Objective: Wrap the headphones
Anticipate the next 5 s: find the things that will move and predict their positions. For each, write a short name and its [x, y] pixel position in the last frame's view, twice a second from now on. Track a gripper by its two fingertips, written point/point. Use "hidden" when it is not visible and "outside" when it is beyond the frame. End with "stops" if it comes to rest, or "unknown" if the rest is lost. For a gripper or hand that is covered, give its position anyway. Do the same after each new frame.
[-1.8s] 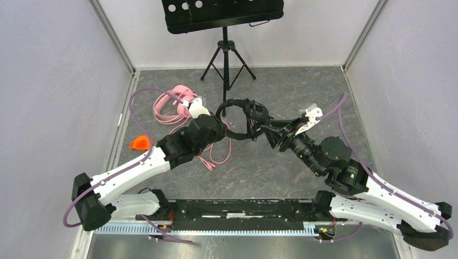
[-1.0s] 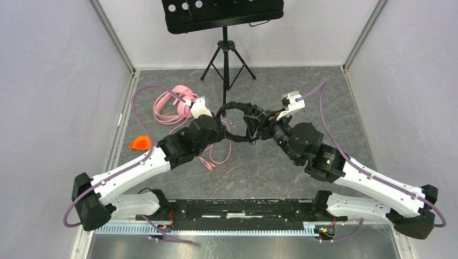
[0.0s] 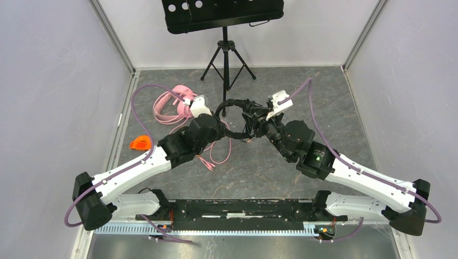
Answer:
black headphones: [240, 119] [243, 120] [244, 115] [244, 115] [244, 116] [245, 116] [246, 117] [247, 117] [247, 118] [247, 121] [249, 124]
robot's left gripper: [223, 125]/[224, 125] [224, 128]/[224, 128] [229, 123]/[230, 122] [232, 123]/[233, 122] [233, 124]/[233, 123] [233, 124]/[233, 124] [233, 125]/[233, 124] [233, 125]/[234, 125] [233, 126]/[234, 126] [233, 128]/[234, 128] [233, 134]/[233, 134]
robot's right gripper: [243, 112]/[253, 108] [259, 130]/[271, 124] [258, 143]/[265, 145] [261, 138]/[263, 144] [261, 136]/[262, 143] [261, 138]/[261, 145] [259, 137]/[258, 143] [256, 137]/[255, 143] [256, 137]/[256, 138] [264, 136]/[264, 136] [266, 133]/[266, 133]

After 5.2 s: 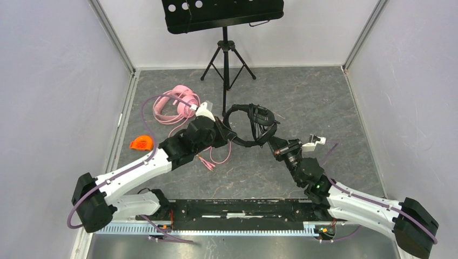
black headphones: [250, 125] [250, 129] [252, 133] [254, 134] stops
robot's left gripper: [235, 135]/[236, 135] [234, 141]/[235, 141] [235, 146]/[236, 146] stops
robot's right gripper: [267, 134]/[267, 134] [269, 139]/[269, 139] [270, 142]/[270, 142] [268, 147]/[268, 147] [269, 145]/[270, 146] [272, 141]/[274, 143] [273, 148]/[273, 148] [264, 148]/[264, 148] [261, 141]/[261, 141] [268, 149]/[268, 149] [263, 157]/[263, 157]

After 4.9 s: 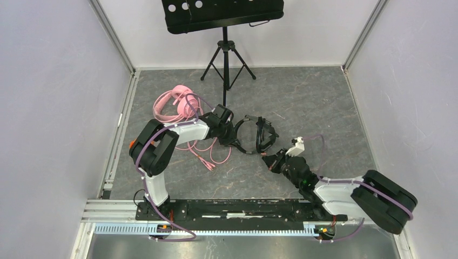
robot's right gripper: [263, 156]/[263, 156] [262, 152]/[262, 152] [263, 150]/[263, 150] [261, 151]/[261, 151] [261, 156]/[261, 156] [264, 154]/[264, 154] [267, 148]/[267, 148] [268, 146]/[268, 146] [269, 145]/[269, 145] [271, 147]/[271, 147] [278, 147]/[279, 147]

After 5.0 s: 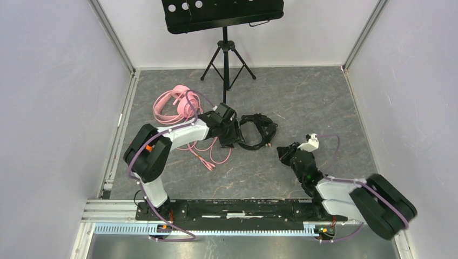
pink headphones: [177, 105] [177, 105] [177, 105] [177, 105] [177, 105] [177, 105] [175, 103] [192, 118] [212, 141] [210, 140] [207, 139]
robot's left gripper: [234, 147]/[244, 143] [206, 126]/[225, 124] [165, 107]/[182, 102] [153, 120]/[161, 109] [159, 125]/[167, 114] [163, 124]/[165, 121] [154, 114]/[155, 113] [157, 99]/[159, 99] [191, 126]/[193, 126] [185, 129]/[186, 129] [180, 128]/[182, 128]
robot's right gripper: [279, 147]/[279, 147] [275, 143]/[292, 143] [277, 151]/[294, 148] [276, 150]/[293, 145] [279, 148]/[296, 144] [281, 148]/[298, 144] [280, 149]/[297, 145] [281, 141]/[300, 135] [266, 137]/[278, 125] [243, 143]/[254, 134] [216, 138]/[232, 132]

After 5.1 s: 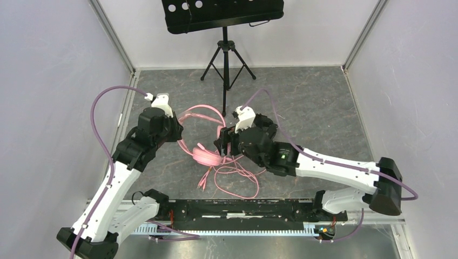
pink headphones: [207, 139] [207, 141] [208, 142] [208, 144] [210, 140] [213, 134] [220, 126] [225, 123] [228, 130] [232, 139] [228, 126]
robot's left gripper: [180, 128]/[182, 128] [181, 132]/[192, 132] [175, 133]/[191, 134] [179, 132]/[189, 133] [187, 136]/[187, 136] [187, 126]/[187, 126] [190, 104]/[190, 104] [196, 108]/[196, 108] [203, 120]/[203, 120] [206, 125]/[206, 125] [199, 112]/[199, 112]
robot's right gripper: [216, 140]/[231, 134] [230, 137]/[233, 136] [229, 139]/[234, 138] [229, 140]/[234, 138] [230, 143]/[240, 139] [244, 159]/[257, 138] [242, 166]/[250, 144] [246, 162]/[252, 149] [254, 158]/[254, 158] [248, 169]/[252, 161] [247, 178]/[252, 167]

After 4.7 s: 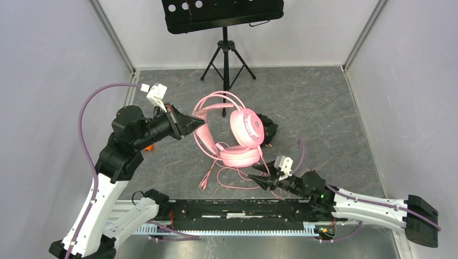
pink headphones: [230, 132] [225, 120] [225, 119] [231, 141] [233, 166] [235, 178] [237, 175] [236, 167] [234, 160] [232, 157] [231, 155]
robot's left gripper: [204, 120]/[204, 120] [196, 113]/[196, 113] [197, 113]/[197, 113] [206, 122]/[206, 122] [216, 143]/[216, 143] [220, 155]/[220, 155] [227, 158]/[227, 158] [226, 155]/[226, 155] [213, 137]/[213, 137] [213, 134]/[213, 134] [209, 129]/[209, 129]
robot's right gripper: [248, 175]/[251, 167] [249, 177]/[255, 165] [251, 175]/[253, 171] [254, 164]/[254, 164] [251, 150]/[251, 150] [255, 144]/[255, 144] [257, 139]/[257, 139] [261, 137]/[261, 137] [261, 147]/[261, 147] [257, 146]/[257, 146] [255, 149]/[255, 149]

